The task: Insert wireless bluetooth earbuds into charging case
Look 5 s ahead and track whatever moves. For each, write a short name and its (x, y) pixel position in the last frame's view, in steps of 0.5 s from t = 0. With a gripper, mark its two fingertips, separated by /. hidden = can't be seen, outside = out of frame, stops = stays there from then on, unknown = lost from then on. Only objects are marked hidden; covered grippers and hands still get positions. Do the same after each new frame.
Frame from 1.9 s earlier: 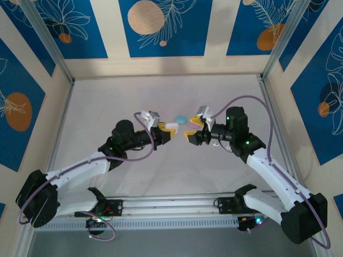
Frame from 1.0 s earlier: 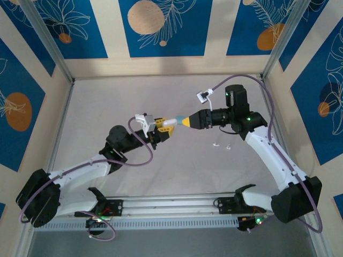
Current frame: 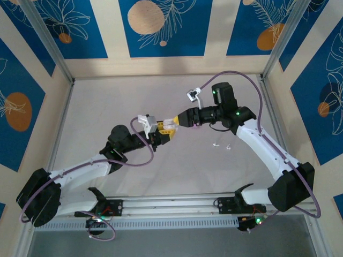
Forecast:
robot's right gripper: (175, 116)/(182, 115) (181, 111)/(189, 109) (228, 116)/(238, 126) (224, 134)/(233, 140) (214, 136)/(225, 140) (212, 142)/(223, 145) (209, 145)/(220, 147) (214, 140)/(224, 141) (214, 141)/(222, 141) stops

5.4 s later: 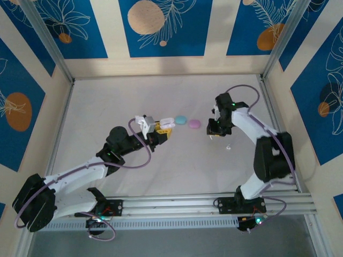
white charging case: (167, 124) (175, 124) (177, 122) (177, 121) (177, 120) (177, 120) (177, 120) (177, 120) (177, 120) (174, 120) (172, 120)
white earbud: (212, 137) hidden hidden hidden hidden hidden hidden hidden hidden (170, 123) (170, 123)
robot's left gripper: (169, 124)/(172, 128) (177, 124)/(179, 127) (179, 121)/(182, 124) (180, 121)/(183, 125) (179, 120)/(182, 123) (179, 119)/(182, 122) (179, 120)/(182, 123) (180, 120)/(183, 123) (179, 120)/(182, 123) (175, 119)/(178, 122) (174, 119)/(177, 123)
robot's right gripper: (214, 133)/(219, 133) (196, 109)/(201, 109) (181, 113)/(186, 112) (179, 112)/(183, 111) (178, 114)/(182, 113) (177, 114)/(182, 113) (177, 116)/(182, 115) (176, 117)/(183, 115) (176, 116)/(185, 114) (205, 104)/(218, 103) (236, 131)/(245, 139)

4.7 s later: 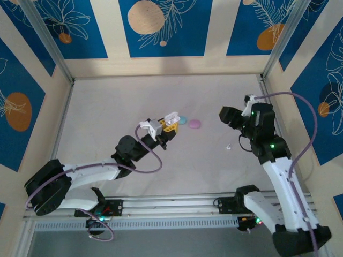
white earbud: (228, 147) (228, 147) (228, 147) (225, 146) (222, 145) (220, 145) (219, 145) (218, 145) (218, 145) (218, 145) (217, 142)
robot's right gripper: (229, 107)/(240, 111) (233, 138)/(241, 146) (228, 144)/(237, 150) (226, 143)/(235, 148) (217, 140)/(226, 144) (218, 135)/(228, 139) (219, 137)/(228, 142) (215, 140)/(226, 144) (219, 140)/(227, 142) (220, 141)/(226, 142) (220, 140)/(224, 141)

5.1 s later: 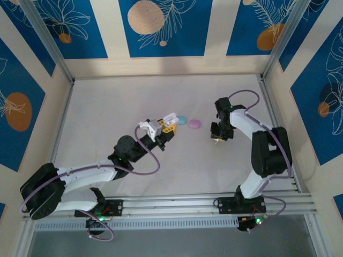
white charging case: (170, 120) (174, 122) (177, 123) (177, 123) (177, 123) (177, 123) (176, 123) (176, 122) (177, 123) (179, 125) (181, 126)
white earbud: (168, 124) (172, 124) (175, 125) (175, 126) (174, 126) (174, 126) (174, 125) (174, 125) (175, 125) (177, 127) (179, 128)
white earbud: (217, 141) hidden hidden hidden hidden hidden hidden (180, 123) (181, 123) (183, 125) (185, 126)
robot's left gripper: (172, 120)/(175, 123) (176, 122)/(179, 125) (179, 123)/(181, 126) (179, 123)/(182, 126) (179, 123)/(182, 127) (179, 123)/(182, 127) (179, 123)/(182, 126) (179, 122)/(182, 125) (179, 122)/(182, 126) (180, 124)/(183, 127) (184, 125)/(187, 129)
robot's right gripper: (219, 137)/(224, 137) (206, 113)/(211, 113) (194, 109)/(199, 107) (186, 109)/(192, 107) (184, 112)/(189, 110) (183, 115)/(187, 112) (181, 118)/(187, 114) (185, 116)/(194, 112) (188, 112)/(197, 110) (187, 114)/(196, 112) (194, 101)/(202, 104)

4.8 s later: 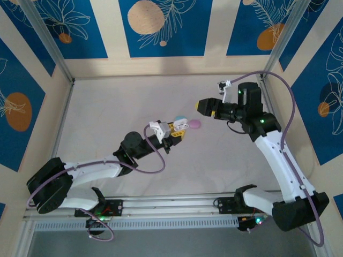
white charging case: (181, 126) (182, 127) (182, 126) (181, 126) (180, 126) hidden hidden (170, 142) stops
robot's left gripper: (183, 125)/(185, 129) (185, 127)/(187, 131) (184, 126)/(186, 129) (183, 124)/(186, 128) (181, 127)/(184, 129) (175, 136)/(178, 136) (174, 139)/(177, 138) (157, 137)/(168, 136) (107, 123)/(127, 122) (102, 126)/(121, 127) (97, 122)/(116, 121)
robot's right gripper: (199, 102)/(208, 104) (186, 104)/(195, 107) (183, 114)/(191, 116) (185, 118)/(193, 118) (213, 112)/(222, 118) (212, 118)/(220, 125) (211, 121)/(220, 127) (221, 117)/(234, 125) (220, 124)/(236, 123) (218, 123)/(236, 123) (222, 118)/(239, 119)

